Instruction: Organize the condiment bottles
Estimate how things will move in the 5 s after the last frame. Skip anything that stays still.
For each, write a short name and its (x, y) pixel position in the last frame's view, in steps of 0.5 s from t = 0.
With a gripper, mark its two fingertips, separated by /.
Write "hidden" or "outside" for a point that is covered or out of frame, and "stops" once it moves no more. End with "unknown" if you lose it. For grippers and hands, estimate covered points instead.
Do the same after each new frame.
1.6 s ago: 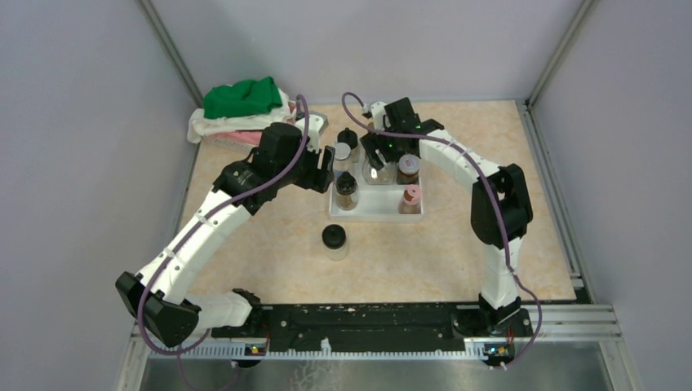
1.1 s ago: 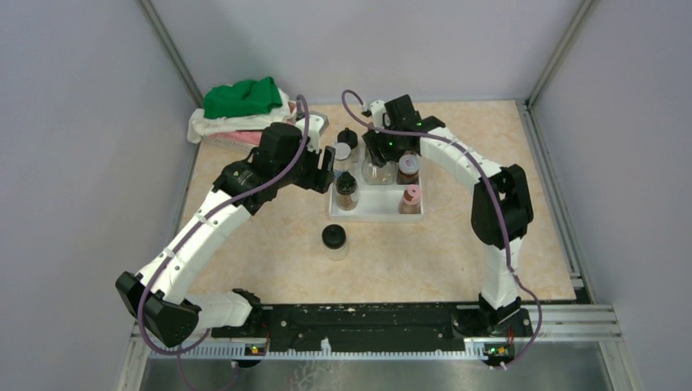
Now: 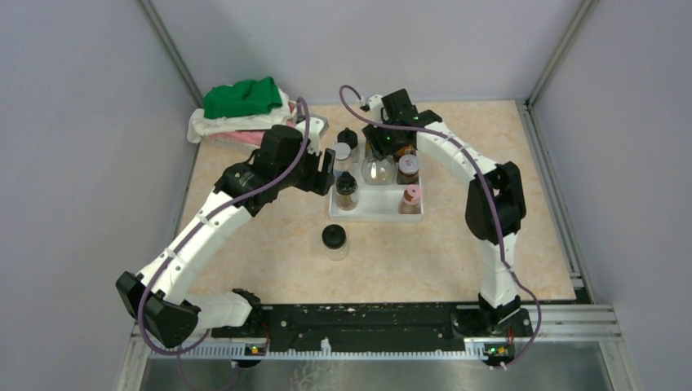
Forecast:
robot's right gripper: (374, 157)/(385, 149) (372, 163)/(387, 153) (371, 165)/(389, 152) (370, 168)/(391, 152) (365, 168)/(386, 150) (365, 161)/(380, 148) (368, 174)/(388, 158) (363, 151)/(386, 136) (379, 118)/(404, 118) (346, 137)/(369, 133) (359, 144)/(383, 140)

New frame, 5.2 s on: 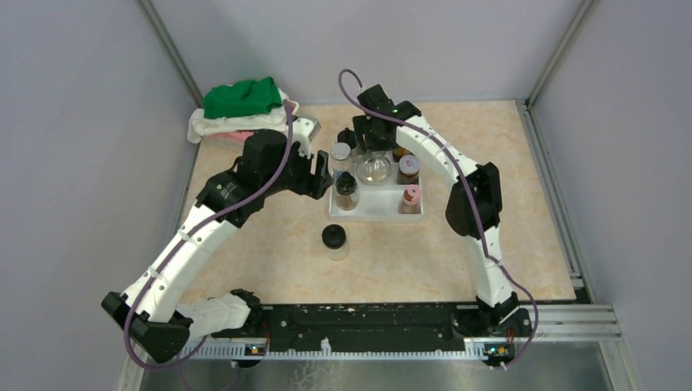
robot's left gripper: (309, 170)/(332, 180) (309, 170)/(332, 181) (309, 171)/(333, 181) (309, 171)/(332, 181) (309, 172)/(332, 182) (308, 175)/(331, 185) (308, 183)/(331, 193) (309, 191)/(331, 201) (312, 195)/(333, 206) stops

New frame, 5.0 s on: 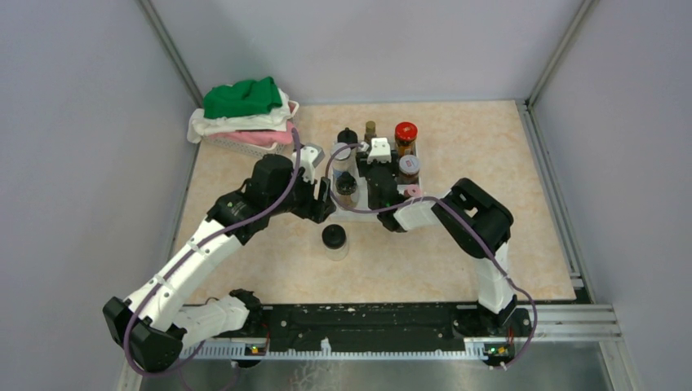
robot's right gripper: (368, 154)/(388, 152) (367, 153)/(386, 152) (365, 152)/(385, 152) (366, 152)/(386, 152) (366, 153)/(386, 151) (365, 152)/(385, 150) (365, 150)/(393, 147) (370, 135)/(401, 133) (394, 99)/(396, 99) (377, 141)/(378, 141) (373, 143)/(374, 143)

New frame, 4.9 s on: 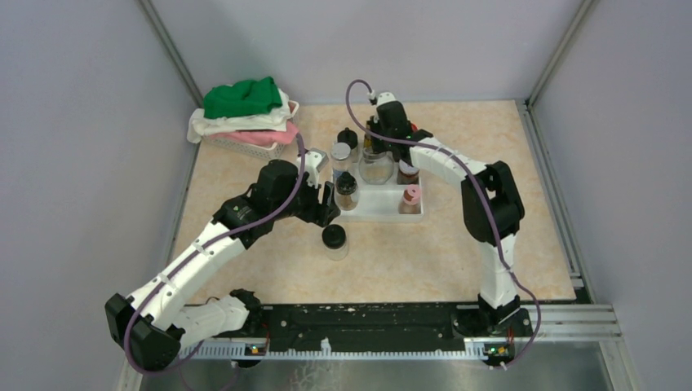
robot's right gripper: (374, 142)/(374, 142) (376, 147)/(377, 147) (367, 154)/(368, 154) (370, 156)/(370, 156) (371, 164)/(372, 164) (372, 163)/(373, 163) (375, 159)/(375, 159) (385, 154)/(386, 154) (385, 156)/(386, 156) (368, 156)/(369, 156) (370, 157)/(373, 156)

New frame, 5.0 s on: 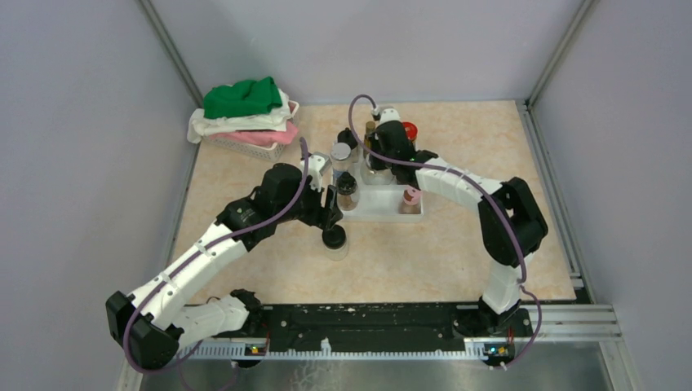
black-lidded jar of white powder: (335, 242) (335, 242) (335, 242) (335, 242) (334, 241) (332, 239) hidden hidden (378, 198) stops
robot's left gripper: (321, 205)/(342, 215) (317, 206)/(340, 217) (315, 217)/(340, 229) (318, 233)/(343, 241) (323, 236)/(346, 243) (322, 230)/(344, 236) (367, 202)/(388, 212) (374, 193)/(394, 204) (369, 185)/(389, 195) stops
robot's right gripper: (370, 157)/(373, 156) (369, 148)/(381, 145) (381, 223)/(400, 218) (386, 225)/(404, 220) (389, 228)/(407, 223) (391, 232)/(409, 226) (396, 230)/(415, 226) (406, 233)/(426, 229) stops

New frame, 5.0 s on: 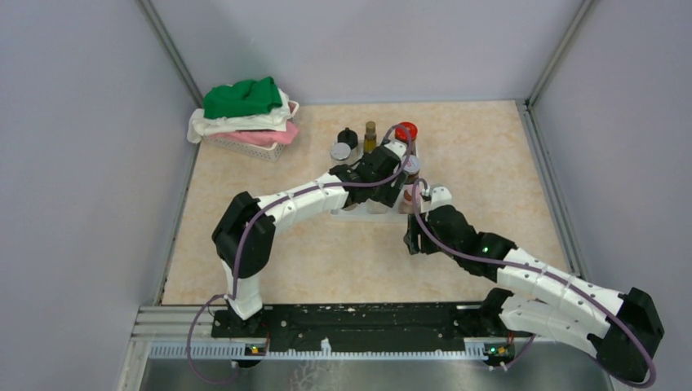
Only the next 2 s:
robot's left gripper: (369, 184)/(392, 195) (366, 159)/(393, 172) (304, 162)/(339, 171) (291, 183)/(325, 189) (291, 181)/(324, 186)
robot's right gripper: (406, 237)/(425, 232) (404, 238)/(424, 233) (409, 200)/(438, 196) (425, 197)/(457, 194) (424, 195)/(457, 191)

